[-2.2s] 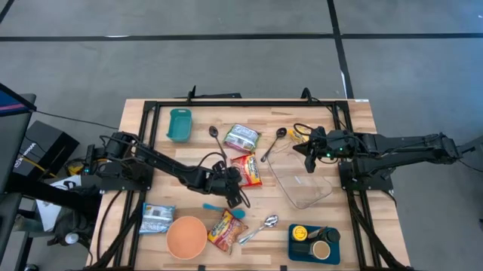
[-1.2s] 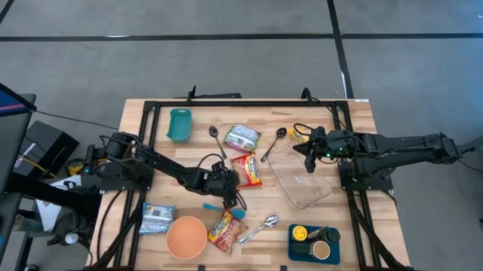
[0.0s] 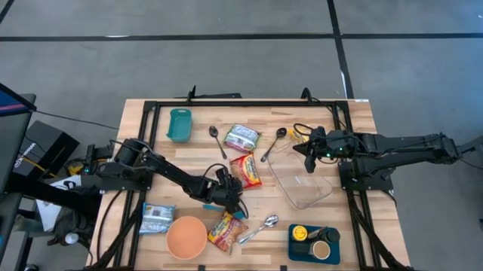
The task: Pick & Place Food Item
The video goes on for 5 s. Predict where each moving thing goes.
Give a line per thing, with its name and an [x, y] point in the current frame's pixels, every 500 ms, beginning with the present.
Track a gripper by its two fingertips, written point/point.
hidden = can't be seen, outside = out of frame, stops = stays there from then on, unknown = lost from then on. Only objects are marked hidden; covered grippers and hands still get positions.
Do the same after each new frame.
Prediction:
red snack packet: [245, 172] [246, 172] [245, 173] [244, 174] [245, 174] [247, 175] [251, 180] [255, 176] [260, 170] [265, 163] [266, 166]
robot's left gripper: [238, 182]/[242, 192] [239, 183]/[241, 190] [238, 185]/[241, 194] [239, 185]/[241, 193] [239, 188]/[240, 190] [242, 187]/[242, 187] [243, 176]/[243, 176] [246, 168]/[246, 168] [250, 164]/[250, 164] [256, 159]/[256, 159] [259, 161]/[259, 161]
robot's right gripper: [293, 147]/[293, 147] [293, 147]/[293, 147] [293, 147]/[293, 147] [293, 147]/[293, 147] [293, 147]/[293, 147] [293, 147]/[293, 147] [293, 147]/[293, 147] [292, 150]/[292, 150] [289, 159]/[289, 159] [289, 160]/[289, 158] [288, 165]/[287, 158]

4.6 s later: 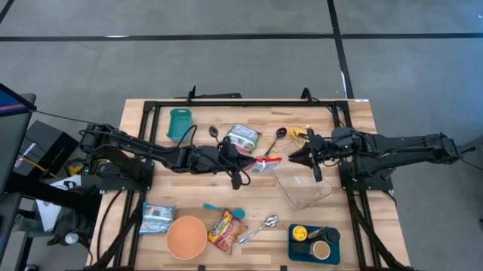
red snack packet: [265, 164] [266, 167] [267, 169] [267, 170] [271, 171] [278, 171] [288, 166] [293, 158] [289, 163] [286, 162] [284, 159]
robot's left gripper: [256, 159]/[256, 159] [260, 162]/[260, 162] [261, 164]/[261, 164] stops
robot's right gripper: [289, 160]/[288, 157] [287, 168]/[285, 160] [281, 173]/[279, 163] [279, 171]/[278, 165] [279, 168]/[279, 168] [280, 168]/[280, 168] [295, 162]/[295, 162] [298, 154]/[298, 154] [293, 161]/[293, 161] [289, 153]/[289, 153] [288, 148]/[288, 148]

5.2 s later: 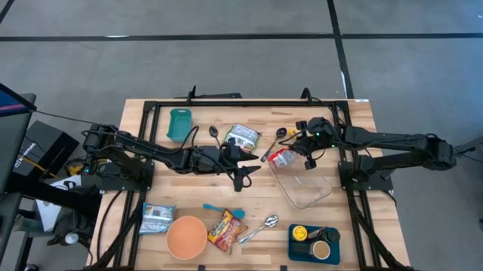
robot's left gripper: [259, 158]/[261, 166] [259, 158]/[261, 166] [259, 158]/[261, 166] [259, 158]/[261, 166] [259, 158]/[261, 166] [259, 158]/[261, 166] [259, 158]/[261, 166] [247, 136]/[250, 144] [232, 132]/[235, 140] [227, 138]/[229, 146] [225, 141]/[227, 148]
robot's right gripper: [287, 148]/[287, 148] [287, 148]/[287, 148] [287, 147]/[287, 147] [288, 146]/[288, 145] [288, 148]/[288, 141] [292, 144]/[292, 135] [298, 137]/[299, 131] stops

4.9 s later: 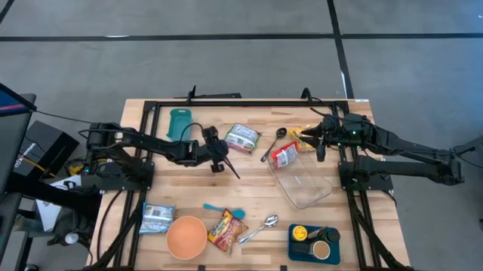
pink and silver snack packet: [242, 139] [242, 139] [242, 138] [242, 138] [242, 138] [242, 138] [243, 138] [243, 138] [244, 148] [247, 150] [255, 154]
robot's left gripper: [224, 141]/[226, 148] [225, 141]/[227, 148] [225, 138]/[227, 145] [225, 140]/[227, 147] [224, 138]/[227, 144] [225, 140]/[226, 142] [227, 142]/[227, 142] [232, 140]/[232, 140] [236, 142]/[236, 142] [241, 145]/[241, 145] [246, 147]/[246, 147]
robot's right gripper: [299, 137]/[301, 133] [299, 138]/[300, 133] [299, 138]/[300, 133] [299, 138]/[300, 133] [299, 138]/[301, 133] [299, 138]/[301, 133] [299, 138]/[301, 133] [299, 138]/[301, 133] [299, 139]/[301, 134] [295, 144]/[296, 138] [293, 150]/[293, 144]

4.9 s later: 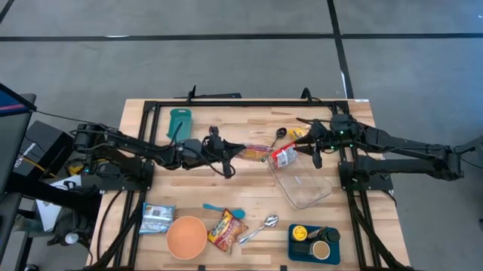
pink and silver snack packet: [254, 154] [256, 157] [264, 157] [272, 156] [272, 155] [272, 155] [273, 155] [279, 156] [284, 157] [290, 158] [293, 157]
robot's left gripper: [246, 147]/[246, 147] [247, 149]/[247, 149] [251, 150]/[251, 150] [264, 148]/[264, 148] [266, 148]/[266, 148] [266, 147]/[266, 147] [266, 146]/[266, 148] [263, 142]/[265, 148] stops
robot's right gripper: [293, 148]/[293, 143] [291, 155]/[291, 150] [290, 161]/[288, 151] [285, 163]/[283, 151] [286, 160]/[285, 151] [285, 156]/[285, 154] [286, 156]/[286, 155] [296, 157]/[296, 157] [302, 161]/[302, 161] [302, 159]/[302, 159] [308, 161]/[308, 161]

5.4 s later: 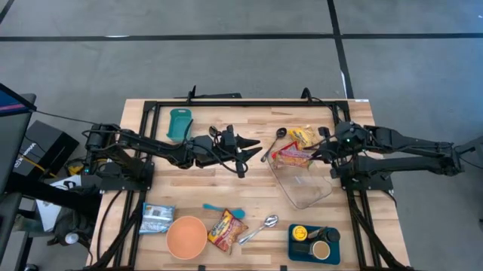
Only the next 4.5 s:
pink and silver snack packet: [294, 158] [294, 159] [297, 172] [297, 175] [294, 172] [292, 170] [289, 166] stops
robot's right gripper: [308, 159]/[308, 159] [308, 159]/[308, 159] [309, 164]/[309, 164] [302, 162]/[302, 162] [302, 157]/[302, 157] [300, 159]/[300, 159] [298, 157]/[298, 157] [297, 154]/[297, 154] stops

